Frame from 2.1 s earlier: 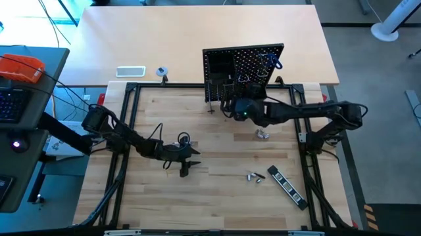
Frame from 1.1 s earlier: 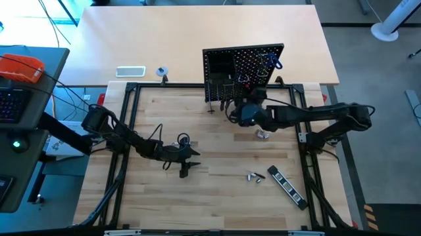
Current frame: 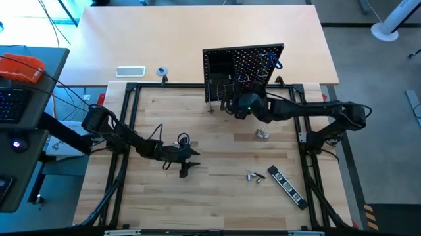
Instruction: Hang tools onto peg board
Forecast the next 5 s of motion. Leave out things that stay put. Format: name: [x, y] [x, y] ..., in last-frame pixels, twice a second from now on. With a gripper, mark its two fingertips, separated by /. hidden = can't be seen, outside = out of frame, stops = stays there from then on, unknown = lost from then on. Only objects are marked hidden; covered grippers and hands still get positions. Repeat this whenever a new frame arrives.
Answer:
robot's left gripper: [200, 155]/[200, 163] [200, 155]/[200, 163] [200, 155]/[200, 164] [200, 155]/[200, 164] [200, 155]/[200, 164] [200, 155]/[200, 164] [200, 155]/[200, 164] [200, 156]/[200, 164] [200, 157]/[200, 165] [199, 159]/[199, 168] [177, 152]/[177, 160]
robot's right gripper: [236, 95]/[239, 89] [238, 97]/[240, 92] [237, 99]/[239, 93] [236, 102]/[239, 95] [237, 106]/[240, 98] [236, 107]/[239, 100] [238, 109]/[240, 102] [241, 114]/[244, 107] [251, 135]/[254, 127] [259, 165]/[261, 157] [268, 178]/[270, 170]

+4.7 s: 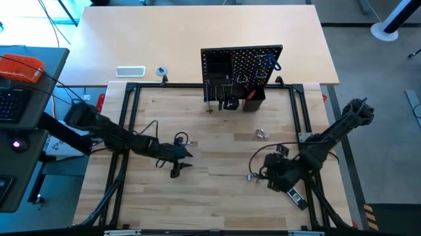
long silver wrench: hidden [176, 151] [176, 151] [174, 148] [178, 151] [184, 152] [184, 151] [184, 151] [185, 151] [186, 153] [188, 154]
robot's left gripper: [193, 157]/[192, 165] [173, 150]/[174, 158] [175, 147]/[175, 153] [174, 150]/[174, 151] [181, 153]/[181, 153] [183, 153]/[183, 153] [176, 152]/[176, 153] [180, 148]/[179, 154] [181, 153]/[181, 154] [183, 153]/[183, 154] [186, 154]/[186, 154]
robot's right gripper: [263, 173]/[265, 164] [270, 180]/[273, 172] [272, 181]/[274, 173] [270, 179]/[272, 171] [261, 176]/[263, 168] [238, 167]/[241, 159] [216, 161]/[218, 153] [209, 155]/[211, 147] [204, 155]/[205, 147] stops

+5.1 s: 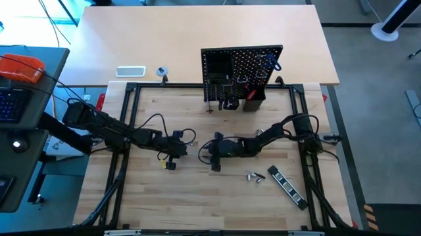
long silver wrench: [188, 154] [188, 154] [188, 155] [187, 155] [188, 154] [192, 148] [203, 132] [213, 119] [221, 122] [222, 125] [218, 125]
robot's left gripper: [186, 154]/[186, 154] [187, 154]/[187, 154] [187, 154]/[187, 154] [186, 155]/[186, 155] [187, 153]/[187, 153] [176, 135]/[176, 135] [170, 126]/[170, 133] [173, 119]/[174, 129] [198, 111]/[199, 121] [215, 116]/[215, 126] [219, 119]/[218, 129]
robot's right gripper: [202, 156]/[202, 148] [201, 159]/[201, 151] [191, 160]/[192, 153] [192, 157]/[192, 156] [193, 157]/[193, 157] [196, 149]/[196, 149] [206, 133]/[207, 133] [224, 121]/[224, 121] [229, 124]/[229, 124] [222, 128]/[222, 128] [218, 128]/[218, 128]

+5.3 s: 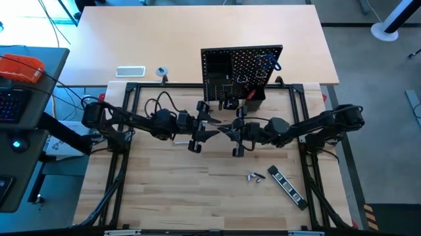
long silver wrench: [217, 125] [218, 125] [214, 125] [211, 126] [211, 120] [207, 113] [206, 111] [207, 109] [208, 108] [207, 106] [209, 103]
robot's left gripper: [221, 122]/[220, 131] [222, 128]/[221, 132] [222, 131]/[222, 132] [217, 131]/[217, 131] [219, 123]/[219, 123] [212, 118]/[212, 119] [207, 114]/[207, 114] [210, 113]/[210, 113] [210, 111]/[210, 111] [209, 108]/[209, 108] [209, 106]/[209, 107]
robot's right gripper: [218, 127]/[218, 127] [218, 128]/[218, 128] [217, 129]/[217, 128] [216, 133]/[217, 128] [230, 134]/[233, 126] [241, 137]/[244, 129] stops

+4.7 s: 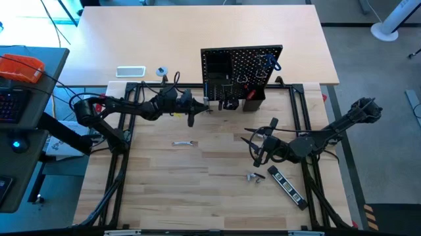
robot's left gripper: [208, 107]/[208, 107] [213, 106]/[213, 106] [213, 103]/[213, 103] [213, 98]/[214, 102] [210, 95]/[212, 102] [199, 107]/[200, 114] [185, 138]/[185, 145] [182, 139]/[182, 144] [185, 144]/[185, 144] [189, 145]/[189, 145] [191, 145]/[191, 145]
robot's right gripper: [241, 137]/[244, 129] [241, 137]/[244, 129] [241, 138]/[244, 130] [241, 137]/[244, 130] [241, 137]/[244, 130] [241, 138]/[244, 130] [240, 145]/[242, 138] [234, 153]/[236, 145] [230, 157]/[232, 149] [228, 157]/[230, 150] [219, 160]/[220, 154]

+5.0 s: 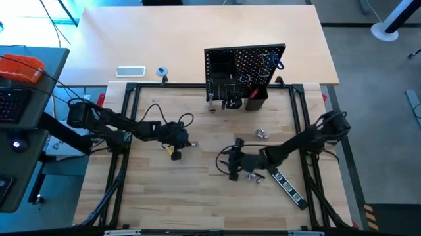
short silver wrench: [188, 144] [188, 145] [193, 148] [193, 148] [189, 145] [187, 146] [193, 149] [198, 153] [201, 154] stops
robot's left gripper: [191, 145]/[191, 145] [187, 144]/[187, 147] [192, 148]/[192, 148] [195, 149]/[195, 149] [190, 143]/[190, 145] [188, 145]/[187, 150] [191, 149]/[190, 155] [194, 153]/[193, 154] [195, 156]/[195, 156] [197, 151]/[197, 152] [199, 149]/[197, 156]
robot's right gripper: [219, 160]/[220, 154] [211, 157]/[212, 150] [208, 153]/[209, 147] [199, 155]/[200, 148] [199, 151]/[200, 146] [203, 154]/[203, 154] [207, 159]/[207, 159] [209, 158]/[209, 156] [207, 160]/[207, 155] [208, 157]/[208, 157] [208, 155]/[208, 155]

